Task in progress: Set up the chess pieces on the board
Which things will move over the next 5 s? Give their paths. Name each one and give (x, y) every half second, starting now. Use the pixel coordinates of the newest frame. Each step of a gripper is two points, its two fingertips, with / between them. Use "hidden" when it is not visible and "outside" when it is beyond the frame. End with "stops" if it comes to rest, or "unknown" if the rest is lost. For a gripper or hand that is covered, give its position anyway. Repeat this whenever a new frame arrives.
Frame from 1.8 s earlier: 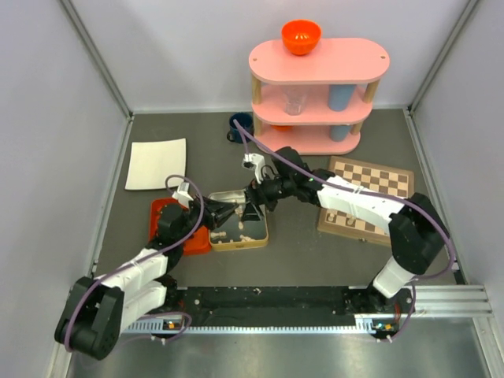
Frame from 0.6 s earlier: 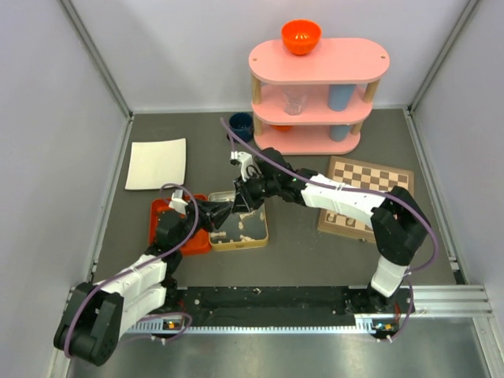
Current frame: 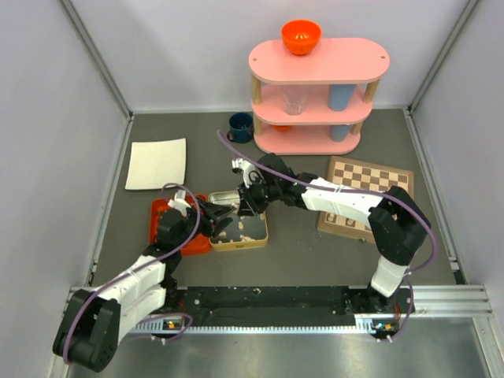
light wooden chess piece: (235, 207) (239, 210) (240, 211) (241, 212) (244, 214) (240, 219) hidden hidden hidden (235, 218) (271, 205)
robot's left gripper: (231, 217)/(234, 207) (235, 220)/(240, 213) (238, 218)/(241, 214) (239, 215)/(240, 213) (236, 214)/(236, 212) (235, 220)/(235, 216) (235, 220)/(234, 216) (235, 219)/(235, 215) (235, 219)/(234, 214) (234, 226)/(231, 207) (229, 224)/(233, 208)
robot's right gripper: (238, 213)/(240, 211) (241, 219)/(242, 217) (240, 222)/(241, 220) (240, 223)/(241, 218) (249, 217)/(251, 201) (243, 224)/(241, 205) (241, 224)/(239, 213) (238, 223)/(237, 216) (236, 218)/(236, 217) (240, 219)/(239, 218) (272, 207)/(272, 206)

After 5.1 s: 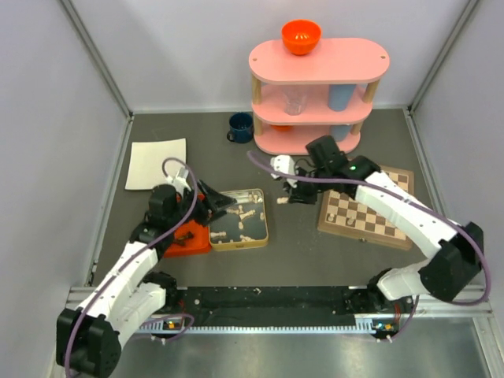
light wooden chess piece: (283, 200) hidden (341, 210) (341, 212) (341, 215) stops
robot's left gripper: (225, 210)/(235, 199) (197, 186)/(218, 191) (190, 187)/(212, 194) (187, 186)/(209, 193) stops
robot's right gripper: (289, 200)/(289, 199) (345, 205)/(346, 204) (350, 211)/(350, 210) (346, 210)/(346, 210) (345, 216)/(345, 215) stops

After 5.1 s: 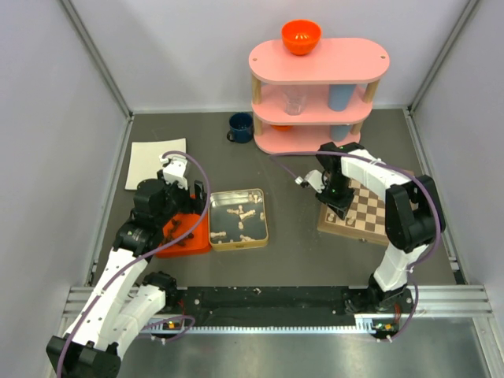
light wooden pawn: (251, 213) (251, 213) (251, 213) (251, 213) (251, 213) (251, 213) (251, 213) (251, 213) (254, 212) (285, 207) (321, 198)
robot's left gripper: (186, 186)/(208, 193) (186, 186)/(208, 193) (186, 186)/(208, 193) (190, 187)/(214, 195) (223, 207)/(240, 210) (229, 220)/(243, 223) (233, 225)/(243, 227) (239, 221)/(242, 222) (243, 218)/(243, 218) (292, 196)/(292, 196) (324, 194)/(324, 194)
robot's right gripper: (342, 218)/(344, 216) (341, 216)/(342, 215) (341, 218)/(343, 214) (344, 210)/(349, 204) (322, 202)/(325, 196) (328, 200)/(331, 194) (328, 198)/(332, 192) (328, 199)/(332, 192) (328, 199)/(332, 193) (349, 187)/(356, 182) (362, 179)/(373, 175)

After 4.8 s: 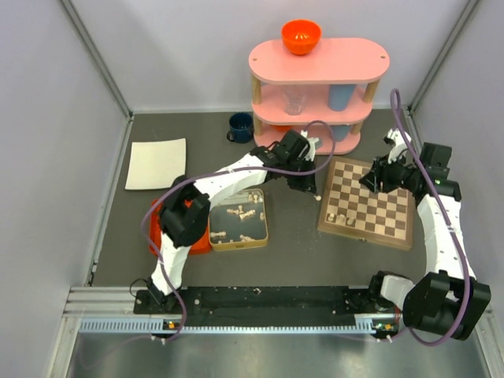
light wooden pawn: (317, 197) (329, 201) (333, 205) stops
robot's left gripper: (316, 193)/(316, 193) (333, 197)/(333, 197) (333, 203)/(333, 203) (332, 204)/(332, 204) (332, 205)/(333, 205) (332, 205)/(334, 206) (332, 203)/(336, 205) (333, 204)/(337, 205) (334, 204)/(338, 206) (334, 201)/(340, 203) (272, 163)/(293, 171)
robot's right gripper: (361, 180)/(371, 175) (363, 178)/(374, 174) (363, 178)/(374, 174) (363, 178)/(374, 174) (363, 178)/(374, 174) (363, 178)/(374, 174) (363, 178)/(374, 174) (363, 178)/(374, 174) (363, 178)/(375, 174) (362, 179)/(373, 174) (332, 201)/(340, 180)

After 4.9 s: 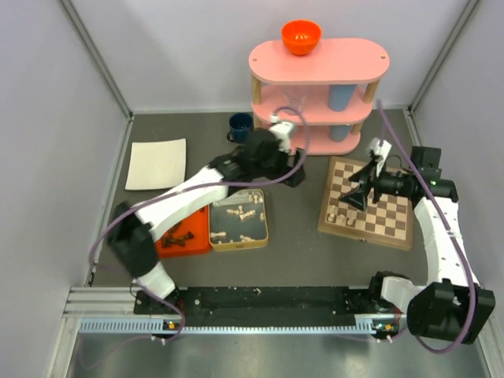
tall light wooden chess piece: (234, 211) (234, 211) (234, 211) (234, 211) (235, 213) (238, 211) (245, 214) (245, 215) (244, 216) (246, 213) (250, 209)
robot's left gripper: (284, 168)/(305, 176) (197, 182)/(220, 186) (158, 187)/(185, 187) (140, 188)/(169, 184) (142, 188)/(170, 184) (164, 193)/(189, 190) (213, 213)/(229, 209) (237, 217)/(242, 212) (240, 217)/(243, 214) stops
robot's right gripper: (338, 197)/(348, 179) (282, 226)/(272, 201) (251, 212)/(247, 200) (250, 218)/(248, 211) (248, 215)/(247, 213) (242, 209)/(242, 206) (248, 216)/(248, 214) (248, 217)/(248, 214) (248, 218)/(248, 215) (247, 220)/(246, 217) (257, 217)/(255, 201)

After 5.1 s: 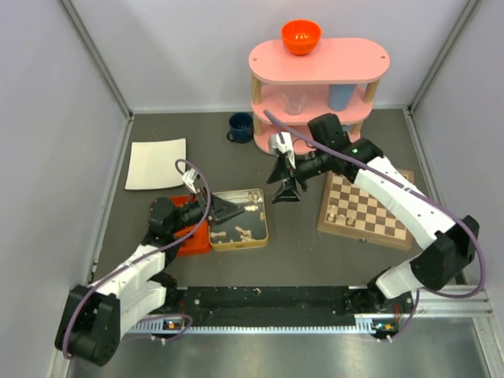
tall light wooden chess piece: (250, 208) (254, 197) (253, 196) (252, 194) (253, 192) (255, 191) (284, 185) (353, 197) (370, 223) stops
robot's left gripper: (243, 208)/(243, 206) (249, 197)/(248, 195) (249, 195)/(248, 192) (250, 194)/(248, 191) (249, 191)/(247, 189) (248, 192)/(247, 189) (241, 193)/(242, 188) (195, 186)/(220, 191) (191, 188)/(216, 195) stops
robot's right gripper: (269, 202)/(266, 184) (258, 202)/(256, 188) (256, 198)/(255, 192) (255, 198)/(254, 190) (255, 197)/(255, 190) (255, 193)/(255, 192) (288, 183)/(288, 182) (367, 201)/(368, 200) (379, 224)/(380, 224) stops

